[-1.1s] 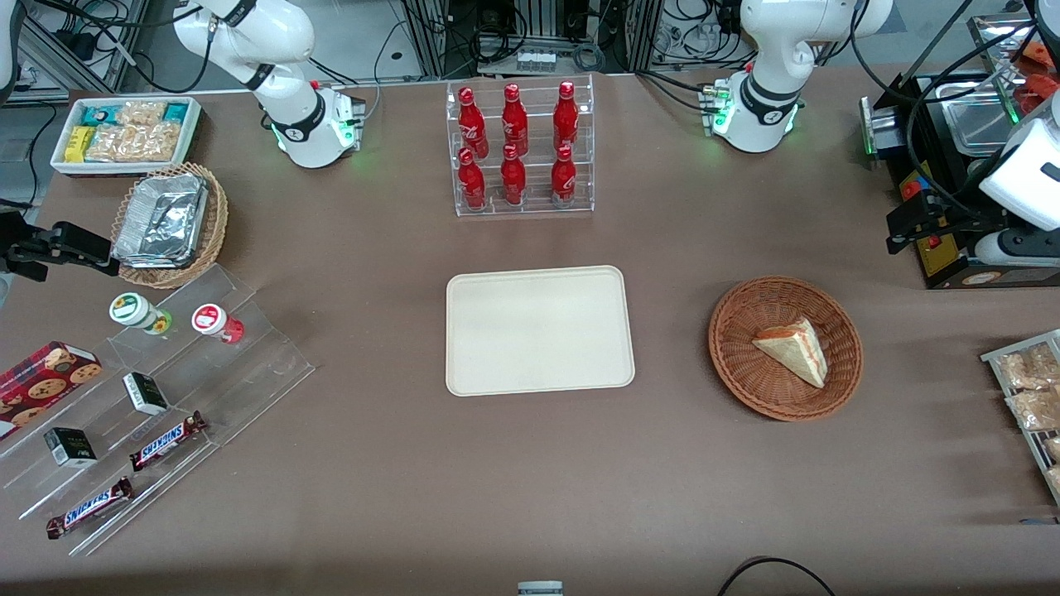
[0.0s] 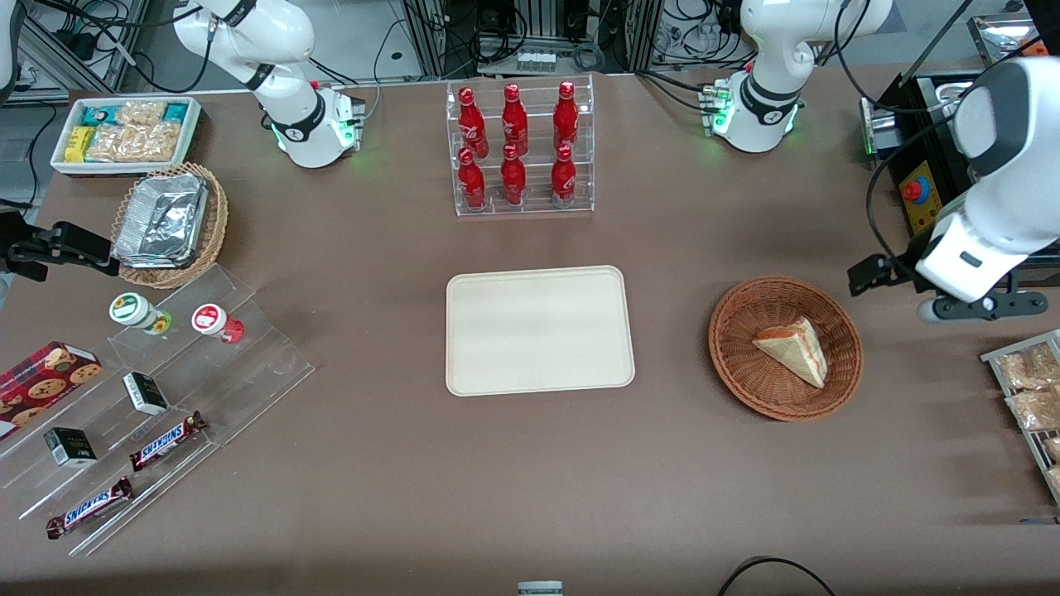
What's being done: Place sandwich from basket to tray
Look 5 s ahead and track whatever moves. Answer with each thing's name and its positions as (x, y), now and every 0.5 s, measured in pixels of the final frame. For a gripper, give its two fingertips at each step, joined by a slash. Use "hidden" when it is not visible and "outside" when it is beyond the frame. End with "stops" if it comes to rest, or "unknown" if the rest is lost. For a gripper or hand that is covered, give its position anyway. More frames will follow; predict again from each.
triangular sandwich: (795, 349) (795, 349) (795, 349) (795, 349) (795, 349) (795, 349) (796, 349) (808, 340) (821, 332) (785, 322) (681, 321)
gripper: (855, 290)/(914, 286) (830, 326)/(876, 308) (809, 350)/(843, 323) (796, 349)/(828, 322) (791, 355)/(821, 328) (789, 355)/(818, 327) (785, 353)/(809, 329) (784, 346)/(793, 338) (815, 325)/(822, 320) (783, 298)/(792, 295) (674, 287)/(683, 286)

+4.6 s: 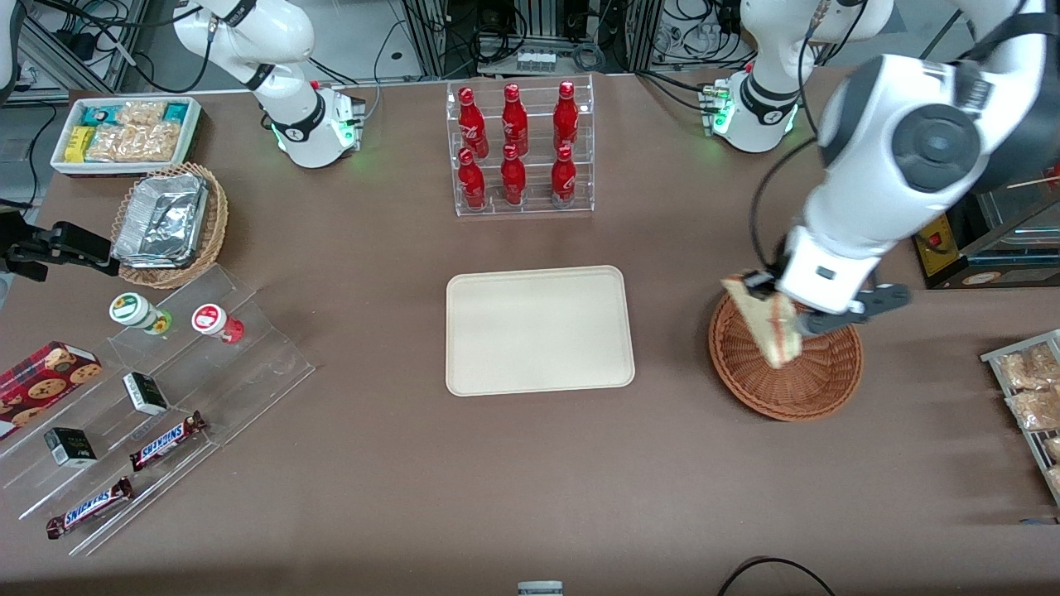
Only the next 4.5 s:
triangular sandwich: (765, 320) (654, 321) (611, 325) (572, 329) (533, 332) stops
gripper: (760, 294)/(769, 291) (650, 290)/(659, 289) (559, 307)/(567, 308) (529, 314)/(537, 314) (530, 314)/(537, 315) (523, 310)/(546, 311) (537, 307)/(584, 307) (629, 299)/(686, 287) (789, 266)/(854, 255) (842, 236)/(909, 229)

